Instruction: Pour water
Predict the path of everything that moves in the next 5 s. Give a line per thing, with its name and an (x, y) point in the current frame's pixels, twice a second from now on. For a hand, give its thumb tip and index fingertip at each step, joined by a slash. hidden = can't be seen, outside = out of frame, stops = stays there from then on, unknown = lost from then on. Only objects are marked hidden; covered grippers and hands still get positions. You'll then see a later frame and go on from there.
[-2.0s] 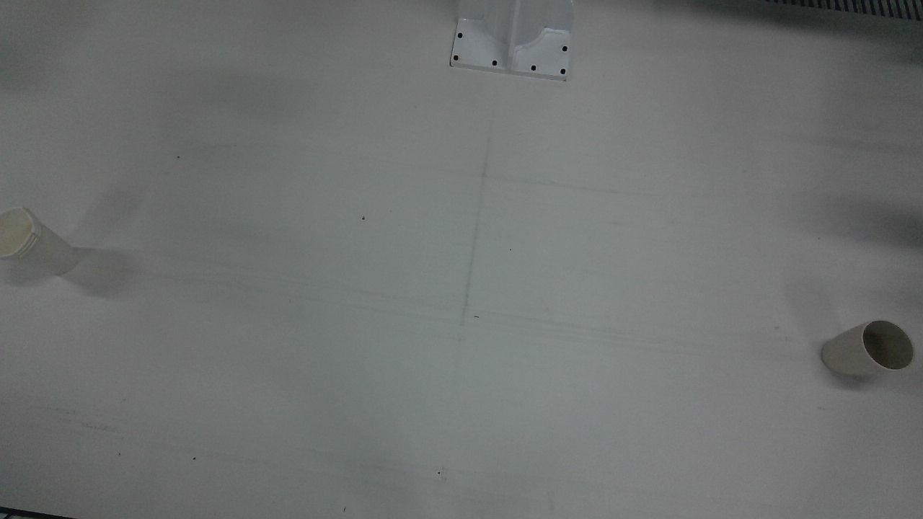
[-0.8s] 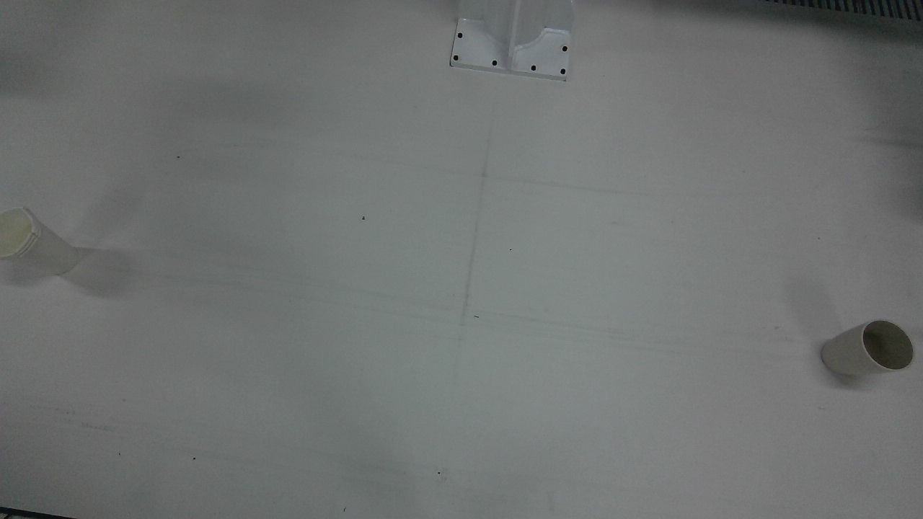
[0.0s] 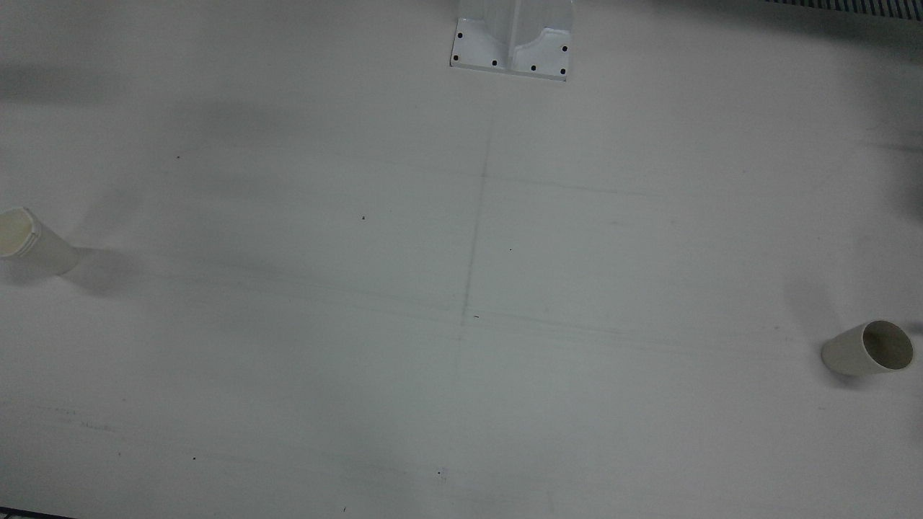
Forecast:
beige paper cup: (868, 349) (868, 349) (868, 348) (867, 348) (867, 348) (868, 350) (878, 348) (891, 344) (898, 343) (904, 343) (908, 342)
right robot hand: outside outside outside outside (845, 307)/(874, 424) (846, 308)/(848, 391) (851, 317)/(850, 374) (857, 328)/(863, 364) (865, 330)/(873, 362) (874, 329)/(882, 362) (880, 327)/(889, 360)

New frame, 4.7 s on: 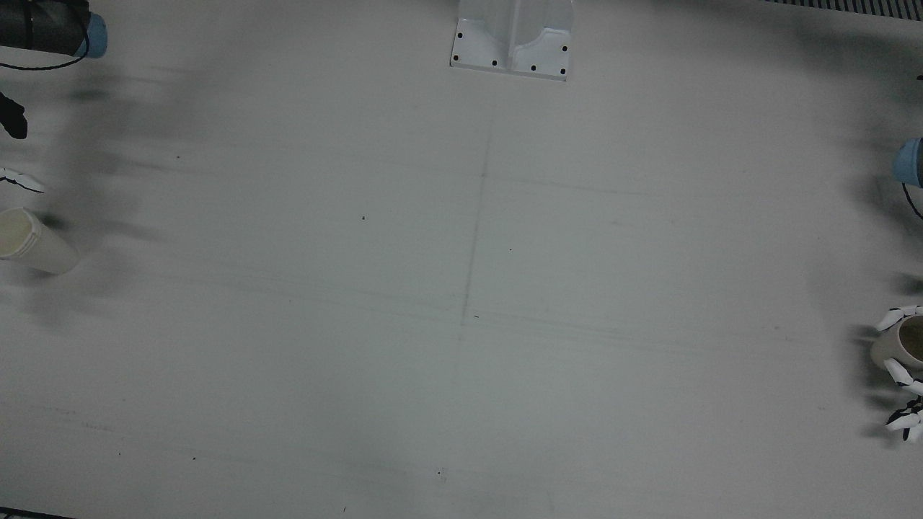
white paper cup: (35, 242) (32, 242) (29, 242) (14, 236) hidden hidden hidden hidden (358, 200) (222, 146) (107, 101)
beige paper cup: (906, 343) (909, 341) (911, 339) (911, 339) (876, 334) (820, 328) (721, 310) (606, 289) (502, 270) (540, 269) (589, 271)
left robot hand: (45, 190)/(0, 277) (43, 211)/(20, 276) (40, 229)/(37, 274) (15, 221)/(29, 260) outside outside outside outside (392, 201)/(373, 258) (260, 135)/(242, 206) (149, 79)/(131, 163)
right robot hand: (877, 329)/(886, 362) (882, 326)/(891, 359) (887, 324)/(896, 356) (889, 324)/(897, 357) (850, 318)/(854, 352) (788, 308)/(787, 343) (702, 286)/(685, 324) (607, 260)/(569, 301) (521, 235)/(464, 280) (547, 232)/(500, 279) (584, 233)/(548, 282)

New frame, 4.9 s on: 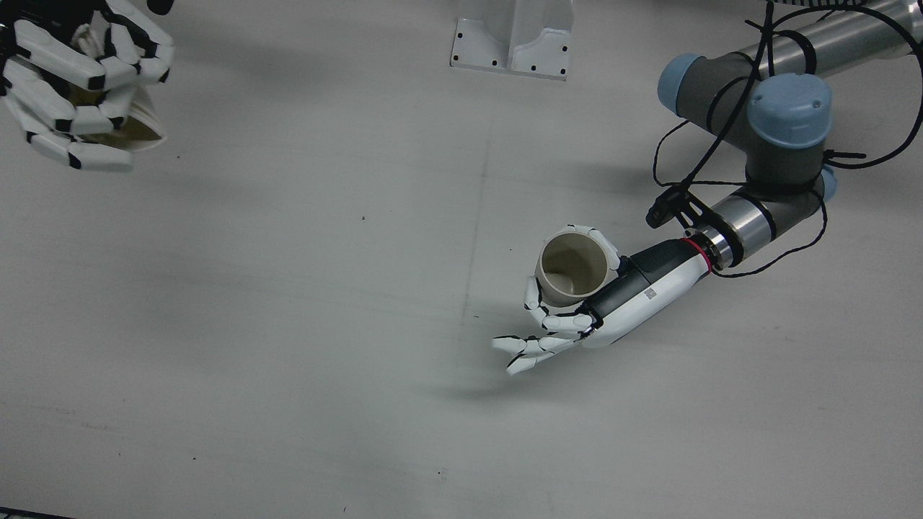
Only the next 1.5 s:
beige paper cup: (573, 268) (678, 288) (783, 308) (875, 326)
right robot hand: (568, 229)/(531, 278) (664, 255)/(640, 299) (760, 280)/(750, 320) (844, 303)/(847, 339)

